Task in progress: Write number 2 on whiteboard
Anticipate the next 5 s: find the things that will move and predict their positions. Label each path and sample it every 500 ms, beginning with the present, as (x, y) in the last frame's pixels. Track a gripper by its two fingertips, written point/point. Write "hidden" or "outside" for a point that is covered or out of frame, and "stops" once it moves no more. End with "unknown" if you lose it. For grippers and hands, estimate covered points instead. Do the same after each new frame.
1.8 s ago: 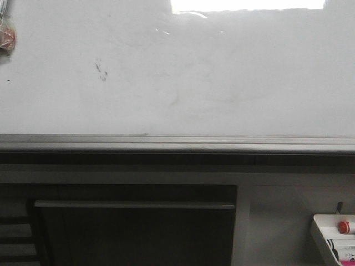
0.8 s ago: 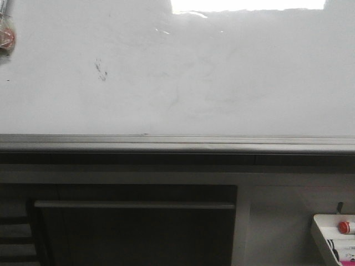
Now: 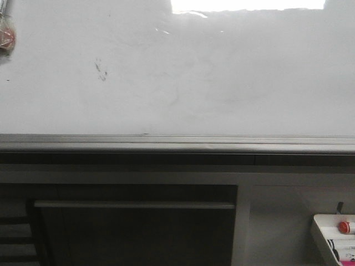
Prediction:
whiteboard marker with taped red magnet: (3, 29) (3, 29) (3, 29) (3, 29) (3, 29) (6, 23) (8, 17) (23, 13) (94, 30) (128, 38) (131, 35)
left gripper: outside outside outside outside (8, 60)/(0, 54) outside outside outside (47, 85)/(53, 62) (76, 94)/(84, 71) (82, 87)/(90, 64)
right gripper: outside outside outside outside outside outside outside outside (273, 55)/(269, 33) (176, 56)/(175, 31) (144, 56)/(146, 32)

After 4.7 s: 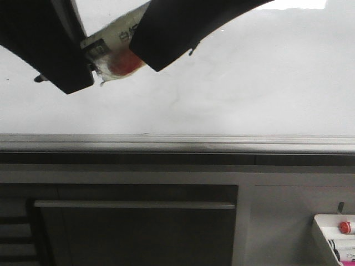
whiteboard marker with taped red magnet: (130, 37) (132, 34) (133, 32) (135, 31) (137, 31) (269, 19) (340, 8) (277, 8) (225, 27) (221, 39) (231, 58)
left gripper: (81, 89)/(89, 65) (83, 86)/(91, 62) (86, 83)/(93, 59) (91, 82)/(97, 53) (96, 81)/(102, 45) outside outside outside outside outside outside
right gripper: (143, 59)/(145, 34) (145, 54)/(146, 31) (147, 48)/(146, 27) (149, 47)/(147, 26) (151, 47)/(149, 26) outside outside outside (235, 32)/(221, 22) (242, 41)/(227, 29) (252, 60)/(237, 49)

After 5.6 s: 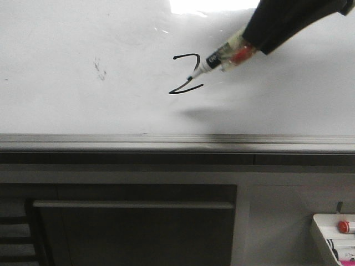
whiteboard marker with taped red magnet: (239, 48) (180, 0) (176, 0) (172, 0) (167, 0) (166, 0) (81, 0) (1, 6) (10, 28) (8, 31) (8, 32)
left gripper: outside (24, 50)/(31, 16) (82, 44)/(87, 15) (140, 38)/(143, 14) (139, 35)/(139, 13) (138, 33)/(139, 11) (66, 19)/(66, 2) outside (11, 70)/(7, 54) outside outside

